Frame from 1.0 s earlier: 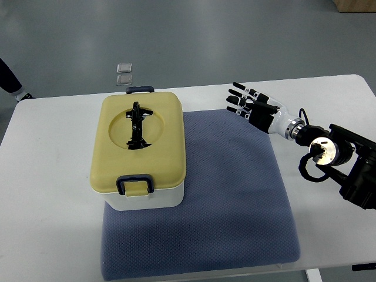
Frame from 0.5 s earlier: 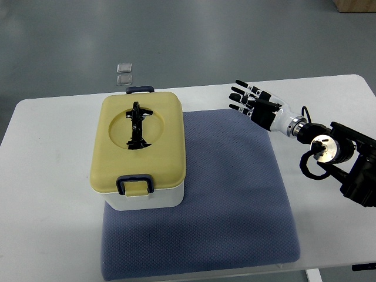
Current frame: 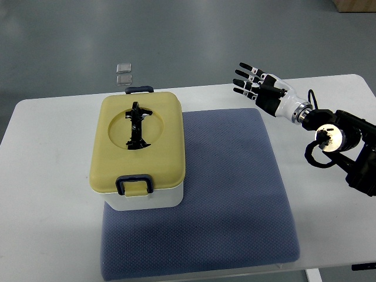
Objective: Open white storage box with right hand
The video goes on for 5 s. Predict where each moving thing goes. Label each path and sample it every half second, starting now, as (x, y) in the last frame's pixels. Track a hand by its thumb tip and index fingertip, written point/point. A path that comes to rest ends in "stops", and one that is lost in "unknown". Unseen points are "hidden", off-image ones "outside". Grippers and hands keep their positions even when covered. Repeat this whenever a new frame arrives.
yellow lid with black handle: (139, 141) (139, 141) (139, 141) (139, 141) (139, 141) (139, 141) (139, 141) (140, 141) (134, 136) (163, 107) (225, 70)
white and black robot hand: (234, 82)/(240, 65) (213, 69)/(217, 33) (176, 92)/(133, 56) (156, 112)/(92, 91) (158, 122)/(97, 122) (158, 123)/(101, 120) (154, 126)/(105, 123) (147, 121)/(123, 125) (139, 110)/(124, 114) (171, 74)/(155, 76) (237, 37)/(221, 38)

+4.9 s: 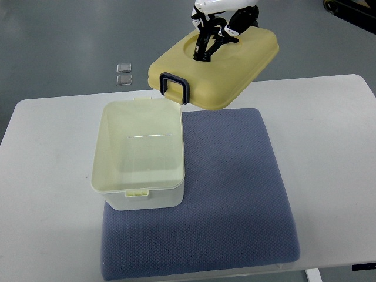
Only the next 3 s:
yellow lid with black handle: (214, 66) (265, 84) (261, 131) (241, 145) stops
white and black robot hand: (226, 32)/(210, 33) (281, 55)/(264, 56) (276, 107)/(263, 108) (258, 118)/(218, 100) (249, 105)/(218, 69) (234, 77)/(232, 43) (234, 79)/(238, 64)

